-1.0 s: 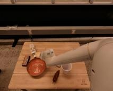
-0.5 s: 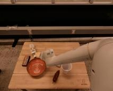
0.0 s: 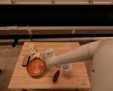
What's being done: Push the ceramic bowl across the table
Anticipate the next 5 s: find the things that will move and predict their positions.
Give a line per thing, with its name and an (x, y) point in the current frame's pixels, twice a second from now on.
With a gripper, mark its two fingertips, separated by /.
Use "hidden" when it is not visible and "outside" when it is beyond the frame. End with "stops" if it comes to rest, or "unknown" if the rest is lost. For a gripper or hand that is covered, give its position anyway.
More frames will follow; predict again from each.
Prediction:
orange ceramic bowl: (37, 67) (37, 67) (37, 67) (37, 67) (37, 67) (37, 67) (37, 67) (39, 66) (42, 63) (45, 61) (47, 59)
robot's right gripper: (47, 57)/(35, 55) (47, 57)/(35, 55) (47, 57)/(35, 55) (47, 57)/(35, 55) (39, 61)/(26, 62) (39, 62)/(27, 64) (41, 63)/(29, 64) (44, 61)/(32, 63) (47, 59)/(36, 60) (49, 56)/(39, 56) (51, 54)/(41, 54)

